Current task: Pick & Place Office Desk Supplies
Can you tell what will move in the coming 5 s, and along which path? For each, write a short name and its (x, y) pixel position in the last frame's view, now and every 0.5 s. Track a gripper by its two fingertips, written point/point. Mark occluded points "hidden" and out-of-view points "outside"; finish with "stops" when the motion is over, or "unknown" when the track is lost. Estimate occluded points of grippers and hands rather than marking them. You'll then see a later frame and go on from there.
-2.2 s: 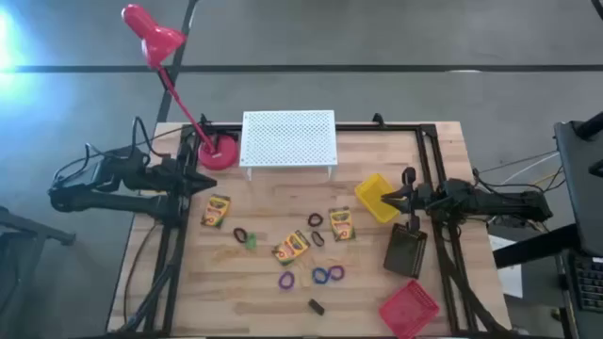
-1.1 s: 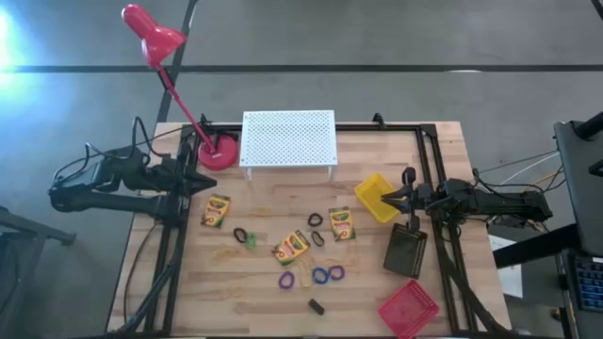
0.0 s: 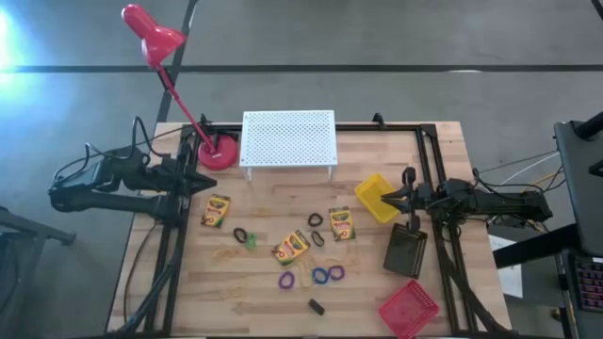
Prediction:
yellow plastic basket: (380, 198) (380, 198) (380, 198) (380, 198) (369, 199) (346, 185) (300, 121) (313, 117) stops
robot's right gripper: (381, 199)/(381, 198) (397, 194)/(396, 192) (369, 178)/(370, 177) (364, 206)/(371, 197) (368, 210)/(372, 203) (343, 207)/(343, 207) (298, 131)/(298, 131) (314, 131)/(314, 131) (317, 129)/(318, 122) (334, 172)/(336, 165) (386, 236)/(394, 233)

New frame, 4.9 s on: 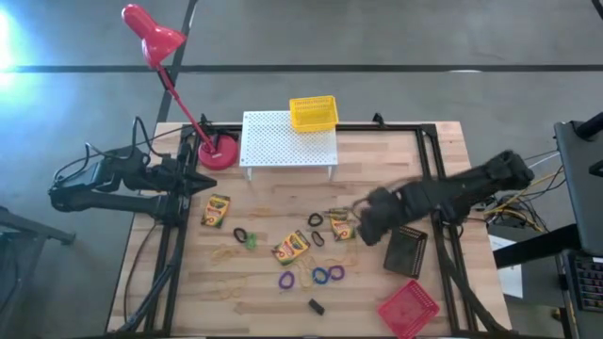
black plastic basket: (405, 250) (405, 250) (403, 242) (350, 195) (311, 152) (312, 148) stops
robot's right gripper: (378, 228)/(384, 224) (384, 242)/(395, 241) (383, 246)/(384, 245) (335, 199)/(335, 199) (306, 167)/(306, 167) (309, 162)/(309, 158) (314, 149)/(316, 139) (344, 131)/(348, 125) (342, 106)/(344, 105) (340, 109)/(342, 108) (362, 203)/(363, 202)

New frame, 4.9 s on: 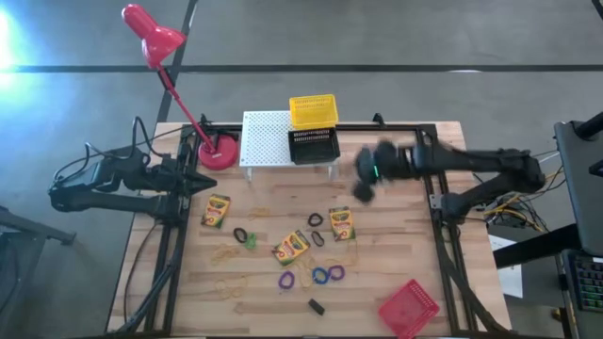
pink plastic basket: (408, 310) (408, 310) (405, 309) (399, 315) (387, 304) (385, 302) (321, 270) (310, 230) (304, 218) (301, 212) (289, 207)
robot's left gripper: (217, 181)/(217, 183) (217, 181)/(217, 183) (217, 181)/(217, 183) (217, 181)/(217, 183) (217, 181)/(217, 183) (217, 181)/(217, 183) (217, 181)/(217, 183) (219, 178)/(219, 180) (259, 214)/(259, 214) (262, 226)/(264, 229) (276, 213)/(286, 230)
robot's right gripper: (357, 177)/(358, 176) (393, 277)/(394, 272) (406, 299)/(403, 286) (387, 295)/(384, 285) (376, 290)/(373, 280) (375, 284)/(372, 279) (330, 253)/(330, 253) (322, 216)/(322, 216) (321, 206)/(321, 205) (316, 205)/(316, 204) (306, 202)/(306, 201)

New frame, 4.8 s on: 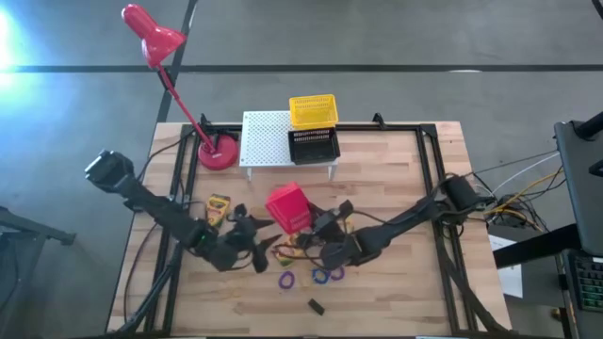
pink plastic basket: (289, 208) (288, 206) (290, 207) (291, 208) (282, 195) (259, 149) (255, 138) (252, 138) (256, 140) (259, 138) (265, 131)
robot's left gripper: (276, 221)/(282, 235) (275, 216)/(285, 233) (269, 203)/(280, 216) (277, 203)/(281, 208) (265, 188)/(265, 189) (242, 125)/(243, 126) (239, 124)/(240, 124) (238, 124)/(243, 124) (240, 116)/(245, 118) (224, 161)/(230, 166) (248, 147)/(254, 151)
robot's right gripper: (308, 202)/(309, 202) (309, 202)/(309, 202) (311, 204)/(311, 204) (310, 206)/(310, 206) (311, 226)/(319, 218) (330, 236)/(339, 227) (331, 236)/(338, 227) (331, 235)/(339, 227) (331, 236)/(338, 228) (328, 241)/(334, 232) (328, 241)/(334, 232)

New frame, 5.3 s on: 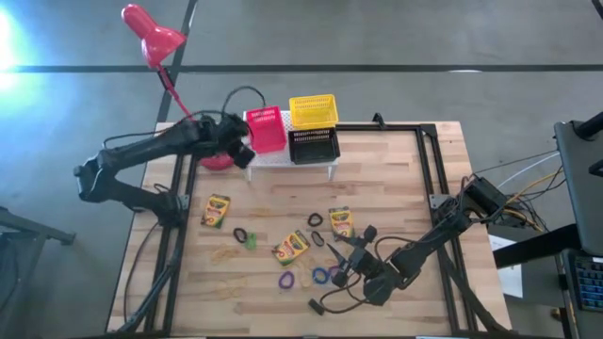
robot's left gripper: (231, 136)/(237, 141) (245, 125)/(250, 129) (240, 125)/(245, 129) (246, 123)/(251, 128) (240, 118)/(245, 122) (234, 131)/(238, 136) (234, 131)/(238, 136) (255, 162)/(258, 168) (278, 236)/(279, 244) (317, 226)/(319, 233) (322, 224)/(324, 230)
robot's right gripper: (327, 243)/(333, 235) (337, 213)/(341, 207) (353, 132)/(355, 131) (338, 114)/(338, 114) (339, 121)/(339, 121) (343, 152)/(343, 152) (333, 156)/(333, 156) (345, 207)/(345, 207) (358, 234)/(363, 230) (346, 228)/(353, 222) (336, 234)/(342, 228)

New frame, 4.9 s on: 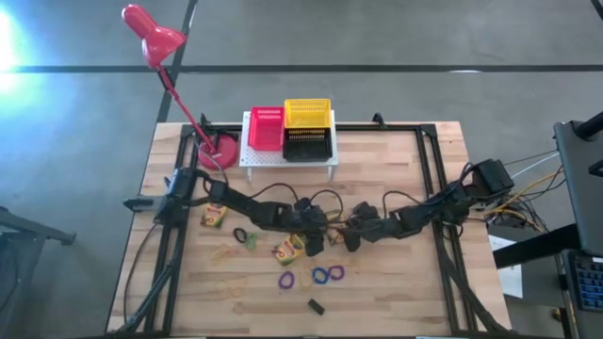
yellow crayon box: (335, 227) (333, 234) (340, 227) (330, 232) (328, 230) (328, 230) (332, 227) (333, 225) (326, 218) (314, 142) (297, 141)
robot's left gripper: (323, 224)/(325, 231) (320, 223)/(322, 229) (321, 222)/(323, 228) (321, 229)/(322, 236) (315, 231)/(317, 238) (313, 254)/(313, 262) (319, 236)/(321, 242) (315, 230)/(317, 236) (292, 226)/(294, 234) (272, 221)/(276, 228) (271, 221)/(275, 228)
robot's right gripper: (336, 234)/(343, 227) (339, 238)/(341, 235) (337, 237)/(337, 237) (333, 242)/(333, 242) (338, 230)/(338, 230) (335, 225)/(338, 217) (333, 224)/(337, 216) (336, 230)/(337, 225) (331, 219)/(331, 217) (315, 140)/(316, 138) (297, 140)/(299, 138)

